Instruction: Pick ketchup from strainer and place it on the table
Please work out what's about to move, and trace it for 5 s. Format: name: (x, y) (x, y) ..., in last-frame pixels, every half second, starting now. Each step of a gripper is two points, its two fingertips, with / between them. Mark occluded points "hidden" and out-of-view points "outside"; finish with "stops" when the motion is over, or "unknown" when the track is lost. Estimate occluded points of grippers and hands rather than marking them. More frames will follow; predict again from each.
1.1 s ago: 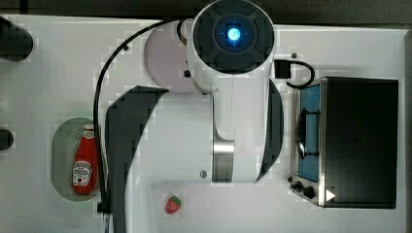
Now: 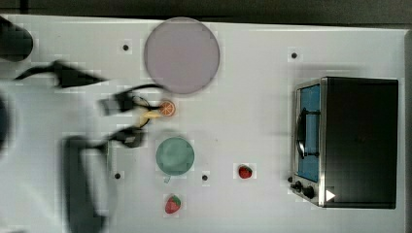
red ketchup bottle: hidden (86, 162) (86, 162) (86, 162) (87, 162) (87, 162) (81, 167) (83, 152) (85, 137) (96, 122) hidden
gripper: (128, 132)/(86, 116) (59, 167)/(20, 166) (68, 167)/(34, 167) (97, 170)/(68, 168) (93, 169)/(65, 168) (92, 165)/(72, 164) (81, 178)/(62, 173) (42, 172)/(17, 167) (50, 157)/(23, 152) (135, 114)/(110, 101) (211, 111)/(190, 96)

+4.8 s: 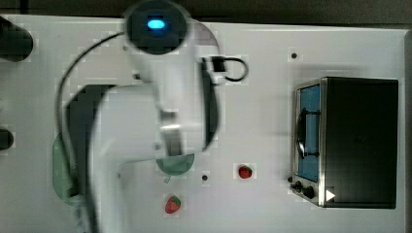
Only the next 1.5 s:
gripper: (185, 106)/(163, 90) (231, 123)/(211, 108) (231, 132)/(214, 118) (230, 142)/(210, 128)

